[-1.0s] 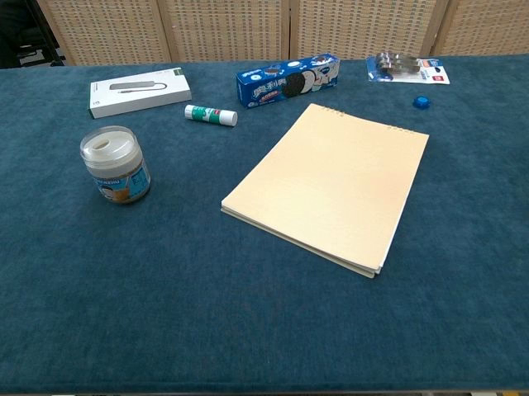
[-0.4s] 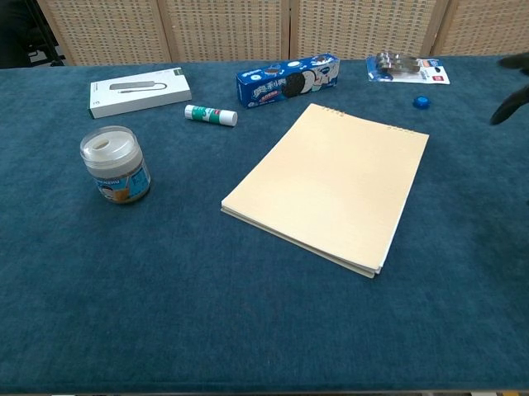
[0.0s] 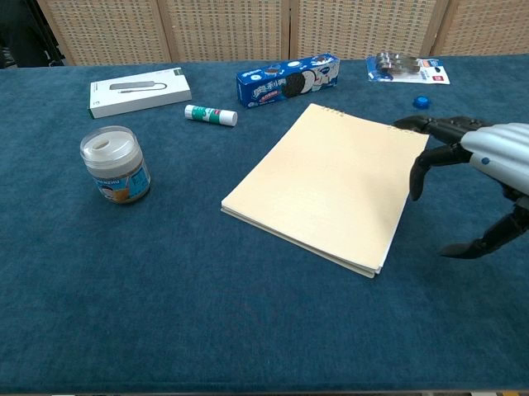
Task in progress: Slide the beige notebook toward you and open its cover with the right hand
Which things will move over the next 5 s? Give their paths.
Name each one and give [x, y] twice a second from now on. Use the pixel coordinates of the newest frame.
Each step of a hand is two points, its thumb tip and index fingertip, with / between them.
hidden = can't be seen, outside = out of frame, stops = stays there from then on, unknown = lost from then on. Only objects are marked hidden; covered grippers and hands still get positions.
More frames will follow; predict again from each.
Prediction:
beige spiral notebook: [333, 183] [333, 183] [333, 183] [333, 182] [332, 178] [330, 171] [329, 169] [327, 165] [326, 163] [327, 165] [337, 189]
silver and black robot hand: [441, 252]/[415, 199] [399, 262]/[385, 229] [388, 269]/[375, 241] [368, 276]/[357, 249] [364, 260]/[352, 234] [365, 238]/[354, 213] [355, 220]/[346, 195] [347, 208]/[340, 190] [343, 199]/[338, 190] [345, 195]/[340, 190] [372, 211]/[364, 207]

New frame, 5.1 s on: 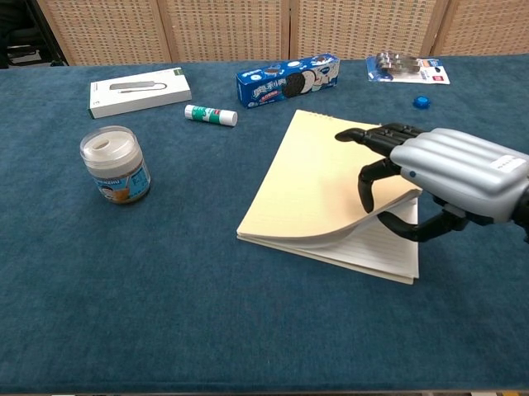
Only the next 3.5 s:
beige spiral notebook: [340, 195] [372, 238] [412, 282] [427, 308] [412, 292] [406, 257] [416, 234] [413, 249]
silver and black robot hand: [379, 215]/[369, 211] [438, 258]/[423, 253] [501, 320]/[490, 315] [518, 343]/[509, 339] [469, 239]/[448, 223] [433, 106]/[427, 84] [468, 49]/[491, 62] [453, 62]/[492, 26]

